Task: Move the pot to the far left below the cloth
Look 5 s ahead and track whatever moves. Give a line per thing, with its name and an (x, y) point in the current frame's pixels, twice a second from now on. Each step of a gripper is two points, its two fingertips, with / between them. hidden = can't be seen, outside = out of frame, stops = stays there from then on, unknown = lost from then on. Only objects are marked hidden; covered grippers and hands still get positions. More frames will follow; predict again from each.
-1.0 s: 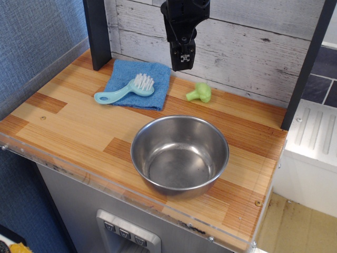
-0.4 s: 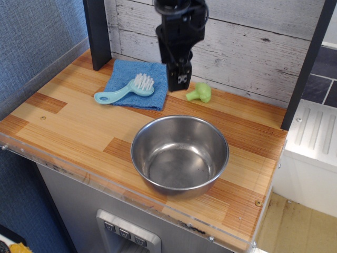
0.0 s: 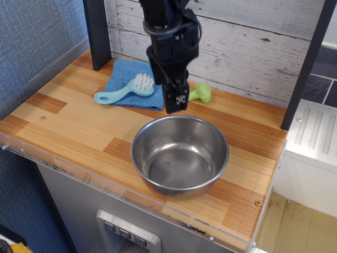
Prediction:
stainless steel pot: (180, 157) (180, 157) (180, 157) (177, 157) (175, 160) (177, 139) (173, 97) (119, 94) (93, 105) (79, 112) (70, 111)
black robot gripper: (176, 111)/(163, 83) (162, 143)/(150, 114) (151, 161)/(137, 132) (150, 151)/(143, 138) (155, 141)/(151, 136) (152, 121)/(148, 117) (146, 82)/(142, 77) (91, 84)/(86, 80) (66, 98)/(61, 94) (52, 109)/(47, 105) (43, 110)/(36, 106)

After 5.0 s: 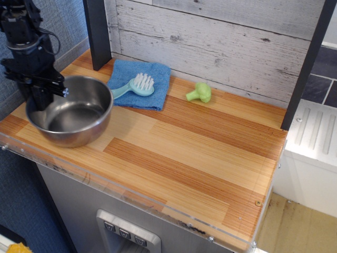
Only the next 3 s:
black robot gripper: (43, 110)/(36, 106) (54, 114)/(25, 105) (55, 94)/(24, 81) (48, 66)/(17, 48) (43, 53)/(12, 34) stops

